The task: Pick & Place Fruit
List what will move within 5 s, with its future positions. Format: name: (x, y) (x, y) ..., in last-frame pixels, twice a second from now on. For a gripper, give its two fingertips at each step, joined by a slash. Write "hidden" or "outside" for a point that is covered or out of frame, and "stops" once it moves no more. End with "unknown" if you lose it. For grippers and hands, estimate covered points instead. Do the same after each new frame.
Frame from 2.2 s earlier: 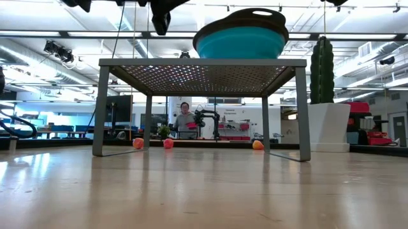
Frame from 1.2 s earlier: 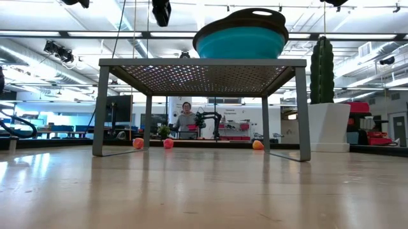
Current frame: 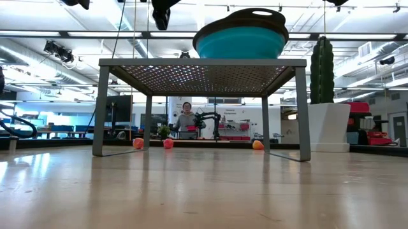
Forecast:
robot's left gripper: outside outside (180, 6)/outside (156, 26)/(158, 17) (123, 54)/(129, 55) (122, 69)/(125, 69) (109, 88)/(110, 90) (117, 103)/(117, 103) (121, 131)/(121, 131) (124, 132)/(124, 133) (136, 122)/(136, 125)

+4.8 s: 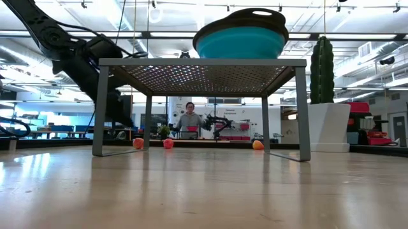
robot's left gripper: (134, 123)/(134, 126) (138, 122)/(138, 126) (140, 136)/(140, 139) (141, 140)/(141, 143) (139, 142)/(139, 145) (135, 145)/(135, 147) (134, 148)/(134, 148) (131, 141)/(131, 142) (143, 128)/(145, 131) (144, 139)/(146, 144) (144, 142)/(146, 148)

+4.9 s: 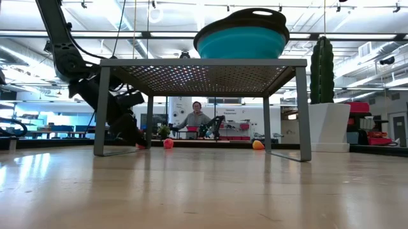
red-orange toy fruit: (141, 144) (141, 144) (142, 144) (142, 144) (133, 138) (127, 115) hidden (138, 17) (177, 11) hidden hidden
robot's left gripper: (145, 140)/(147, 145) (142, 142)/(145, 148) (141, 146)/(143, 150) (140, 148)/(141, 151) (136, 143)/(138, 145) (124, 121)/(127, 125) (130, 59)/(133, 58) (145, 16)/(144, 8) (183, 9)/(184, 2) (218, 20)/(221, 14) (207, 23)/(212, 13)

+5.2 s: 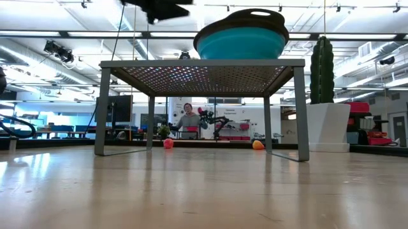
robot's left gripper: (189, 11)/(193, 0) (151, 1)/outside outside outside (127, 11)/(125, 5) (127, 14)/(126, 9) (127, 13)/(126, 7) stops
robot's right gripper: outside outside outside (221, 29)/(229, 32) (232, 70)/(239, 73) (246, 102)/(252, 104) (251, 120)/(258, 121) (247, 120)/(255, 122) (249, 136)/(257, 137) (250, 135)/(258, 134) (250, 140)/(259, 139)

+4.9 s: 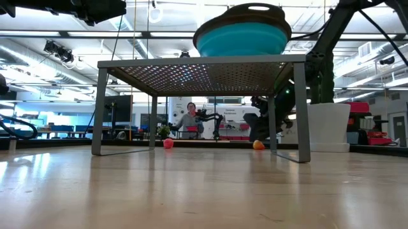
robot's right gripper: (249, 140)/(258, 139) (253, 141)/(260, 140) (256, 142)/(262, 141) (255, 141)/(259, 141) (252, 142)/(254, 142) (248, 131)/(253, 131) (248, 131)/(257, 132) (254, 135)/(263, 137) (252, 144)/(262, 144) (254, 145)/(259, 145) (248, 120)/(251, 121)

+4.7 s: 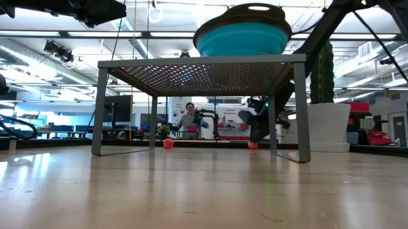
yellow-orange toy fruit: (253, 144) (253, 144) (254, 144) (253, 144) (251, 144) (249, 144) (250, 144) (246, 142) (239, 110) hidden hidden
robot's right gripper: (250, 141)/(254, 141) (247, 105)/(250, 106) (247, 133)/(252, 134) (243, 138)/(256, 141) (244, 140)/(257, 143) (238, 146)/(251, 147) (243, 148)/(253, 149) (240, 147)/(246, 148) (233, 112)/(238, 113) (225, 47)/(228, 50) (218, 14)/(218, 20)

